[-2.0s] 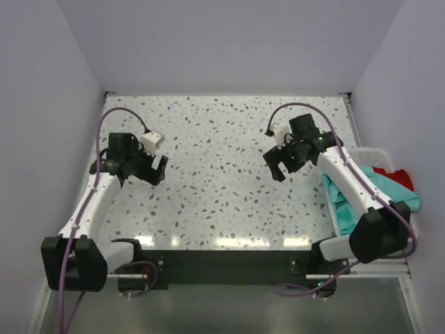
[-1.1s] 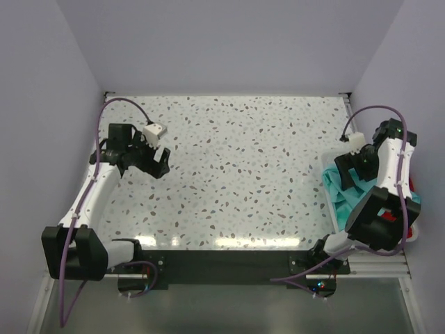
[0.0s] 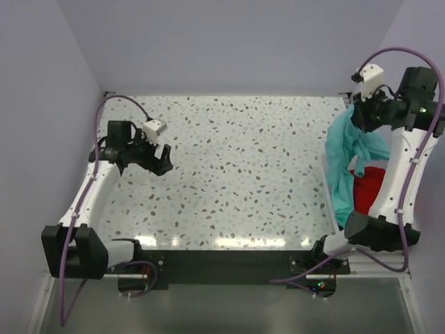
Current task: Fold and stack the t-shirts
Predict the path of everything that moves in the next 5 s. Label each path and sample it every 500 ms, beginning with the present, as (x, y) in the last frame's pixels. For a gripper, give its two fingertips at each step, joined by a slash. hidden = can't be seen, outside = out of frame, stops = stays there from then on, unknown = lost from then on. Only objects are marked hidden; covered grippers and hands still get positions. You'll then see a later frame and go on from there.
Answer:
teal t-shirt: (350, 157) (257, 102) (237, 149) (226, 175) (226, 171) (217, 161) (216, 161) (215, 161) (215, 159) (223, 138) (230, 112)
robot's left gripper: (155, 155)/(172, 167) (136, 150)/(155, 156) (157, 155)/(172, 172) (204, 214)/(203, 235) (196, 216)/(196, 220) (160, 183)/(160, 183) (159, 185)/(159, 185) (160, 185)/(160, 185) (157, 175)/(157, 175) (138, 109)/(138, 109) (114, 99)/(114, 99)
robot's right gripper: (352, 121)/(352, 121) (290, 61)/(290, 61) (290, 151)/(311, 147) (287, 163)/(303, 157) (285, 158)/(299, 152) (269, 147)/(279, 141) (253, 141)/(260, 137) (250, 144)/(256, 141) (256, 144)/(256, 144) (296, 71)/(296, 71) (322, 59)/(322, 59)

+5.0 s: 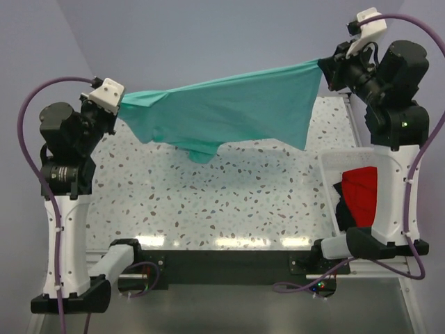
teal t-shirt: (230, 111) (226, 125) (221, 132) (213, 141) (206, 151) (206, 154) (207, 154) (207, 159) (208, 160) (209, 162) (212, 175)
robot's left gripper: (114, 99)/(114, 99) (117, 93)/(117, 93) (121, 35)/(121, 35) (115, 63)/(115, 63) (149, 186)/(154, 204) (146, 184)/(154, 199) (142, 193)/(151, 205) (147, 205)/(153, 218) (152, 180)/(161, 192) (150, 188)/(159, 199) (149, 206)/(155, 218)
robot's right gripper: (322, 59)/(322, 59) (320, 57)/(320, 57) (304, 35)/(304, 35) (313, 48)/(313, 48) (286, 175)/(300, 159) (275, 177)/(283, 170) (279, 190)/(285, 184) (287, 202)/(291, 198) (276, 181)/(280, 178) (283, 193)/(285, 190) (288, 213)/(291, 210)

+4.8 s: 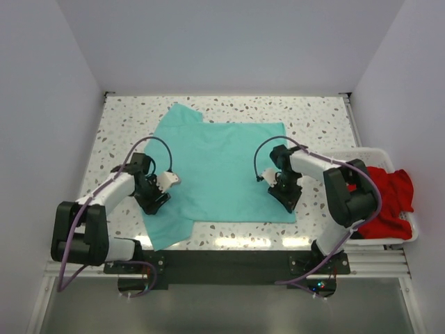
teal t-shirt: (211, 175) (212, 177) (212, 177) (212, 177) (213, 176) (213, 176) (213, 176) (214, 173) (215, 171) (214, 177) (214, 184)
robot's left gripper: (149, 202)/(156, 213) (152, 145)/(163, 159) (150, 103)/(164, 110) (154, 110)/(167, 115) (154, 117)/(167, 120) (161, 113)/(170, 115) (168, 114)/(171, 115) (169, 111)/(169, 111) (166, 107)/(166, 107) (164, 122)/(164, 122) (162, 144)/(162, 144)
robot's right gripper: (289, 212)/(292, 209) (278, 151)/(283, 148) (270, 122)/(280, 119) (273, 128)/(281, 125) (274, 126)/(276, 125) (275, 126)/(275, 126) (275, 126)/(275, 126) (278, 124)/(278, 124) (281, 117)/(281, 117) (283, 127)/(283, 127) (284, 144)/(284, 144)

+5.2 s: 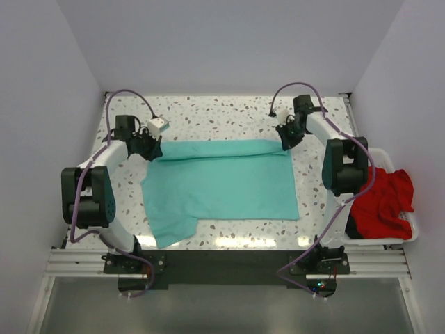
robot's left gripper: (162, 153)/(162, 153) (162, 158)/(162, 158) (161, 156)/(161, 156) (158, 156)/(162, 161) (170, 153)/(176, 161) (171, 163)/(172, 165) (166, 151)/(171, 159) (166, 152)/(172, 159) (169, 158)/(170, 159) (169, 178)/(170, 181) (171, 168)/(172, 175)
robot's right gripper: (284, 149)/(284, 149) (285, 152)/(285, 152) (286, 152)/(286, 152) (288, 160)/(292, 156) (285, 158)/(288, 154) (283, 167)/(285, 164) stops

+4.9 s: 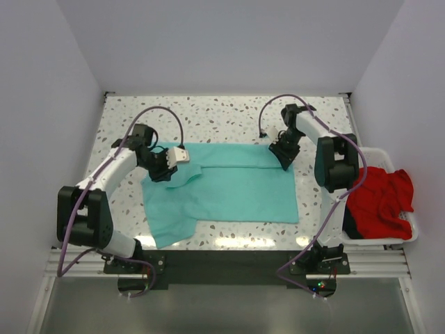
teal t-shirt: (213, 188) (213, 188) (213, 189) (211, 188) (212, 184) (212, 172) stops
robot's left gripper: (169, 173)/(171, 180) (170, 166)/(173, 171) (164, 169)/(168, 173) (157, 155)/(162, 159) (156, 152)/(161, 155) (157, 138)/(165, 142) (154, 166)/(161, 180) (158, 196)/(160, 209) (157, 198)/(159, 212) (159, 207)/(159, 221) (159, 216)/(159, 216)
robot's right gripper: (284, 169)/(286, 167) (284, 165)/(285, 163) (288, 172)/(289, 170) (282, 154)/(285, 151) (283, 154)/(286, 151) (277, 138)/(287, 130) (282, 171)/(291, 156) (287, 206)/(290, 197) (287, 207)/(289, 201) (289, 202)/(289, 202) (289, 203)/(289, 203)

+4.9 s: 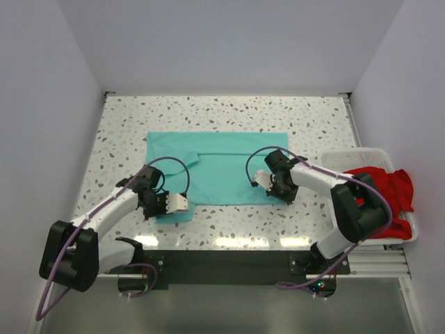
teal t-shirt: (213, 172) (215, 170) (218, 163) stops
robot's left gripper: (160, 215)/(160, 215) (158, 198)/(158, 198) (159, 168)/(159, 168) (160, 157)/(160, 157) (160, 156)/(160, 156) (160, 155)/(160, 155) (158, 151)/(159, 154) (158, 150)/(164, 156) (170, 167)/(174, 170) (176, 142)/(182, 146) (176, 136)/(181, 139)
robot's right gripper: (288, 202)/(288, 202) (290, 199)/(290, 199) (293, 182)/(293, 182) (289, 170)/(289, 170) (289, 169)/(289, 169) (288, 166)/(288, 166) (286, 165)/(289, 160) (285, 163)/(288, 160) (284, 173)/(286, 171) (283, 174)/(286, 172) (283, 170)/(285, 168)

